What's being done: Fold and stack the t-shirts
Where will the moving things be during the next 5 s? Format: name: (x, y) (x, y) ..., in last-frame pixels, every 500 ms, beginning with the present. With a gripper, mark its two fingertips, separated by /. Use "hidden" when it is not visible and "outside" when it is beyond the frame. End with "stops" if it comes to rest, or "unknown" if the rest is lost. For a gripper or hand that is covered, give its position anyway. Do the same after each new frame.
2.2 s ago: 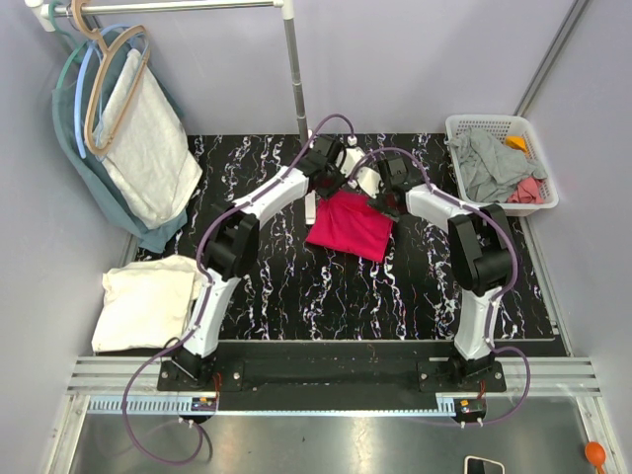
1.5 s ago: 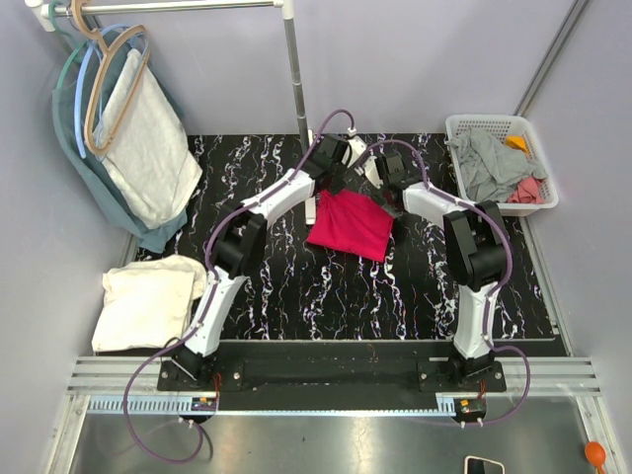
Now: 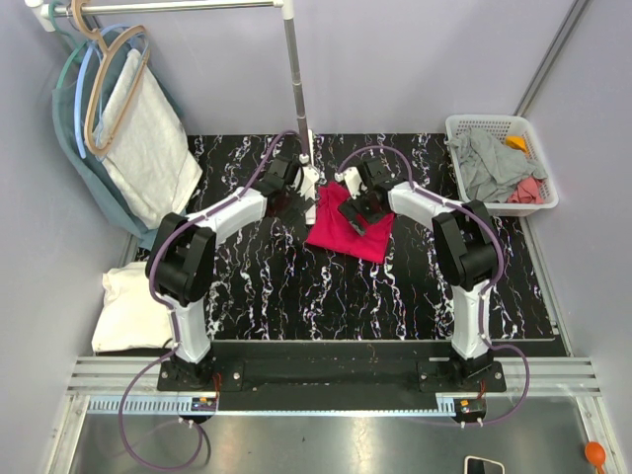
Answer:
folded red t-shirt: (351, 223) (346, 242) (341, 266) (345, 273) (344, 273) (344, 273) (344, 274) (344, 275) (345, 277) (348, 281) (352, 285)
left gripper: (289, 223)/(311, 204) (298, 238)/(313, 215) (294, 250)/(313, 226) (300, 265)/(315, 237) (302, 269)/(318, 236) (310, 273)/(323, 236) (319, 277)/(332, 240) (323, 279)/(337, 241) (326, 282)/(340, 246) (333, 284)/(344, 258) (336, 284)/(345, 269)
right gripper: (343, 209)/(362, 234) (337, 230)/(360, 253) (331, 255)/(356, 276) (337, 264)/(364, 285) (347, 265)/(376, 287) (354, 279)/(383, 299) (354, 280)/(384, 300) (354, 281)/(384, 301) (354, 284)/(385, 304) (356, 286)/(387, 306) (357, 289)/(389, 308)

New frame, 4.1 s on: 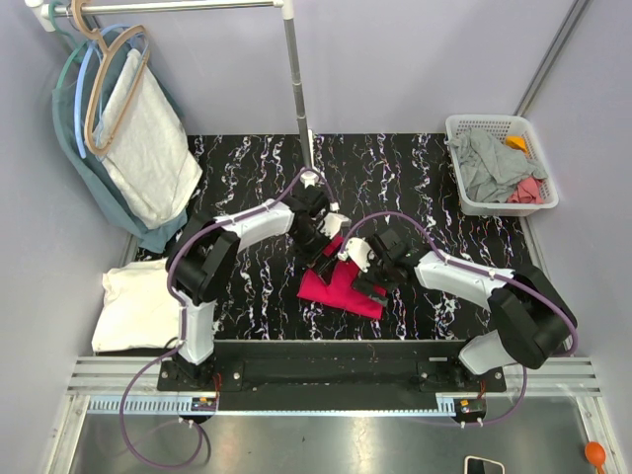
folded red t-shirt: (345, 277) (350, 283) (353, 285) (352, 285) (334, 276) (290, 269) (233, 280) (186, 294) (154, 308) (146, 312) (145, 312)
left gripper: (327, 283)/(341, 248) (335, 285)/(346, 263) (335, 283)/(343, 271) (329, 278)/(335, 272) (309, 269)/(315, 265) (265, 264)/(271, 260) (210, 277)/(216, 273) (159, 291)/(165, 287) (121, 304)/(127, 300) (111, 306)/(120, 301) (110, 301)/(133, 287)
right gripper: (354, 284)/(385, 304) (356, 287)/(387, 306) (358, 289)/(390, 308) (361, 289)/(394, 307) (367, 286)/(400, 304) stops

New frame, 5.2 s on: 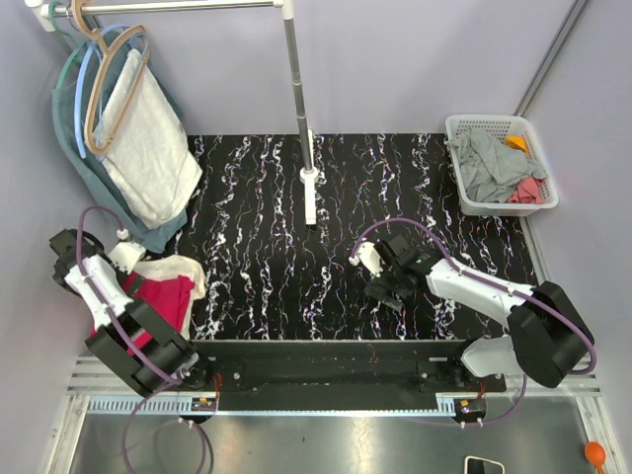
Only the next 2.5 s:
left gripper: (111, 298)/(140, 280) (128, 282)/(153, 248) (174, 266)/(191, 235) (207, 261)/(218, 234) (226, 258)/(234, 234) (233, 259)/(238, 234)
right gripper: (367, 290)/(401, 309) (362, 266)/(392, 286) (388, 228)/(420, 240) (407, 205)/(458, 201) (415, 201)/(475, 192) (419, 199)/(479, 192)

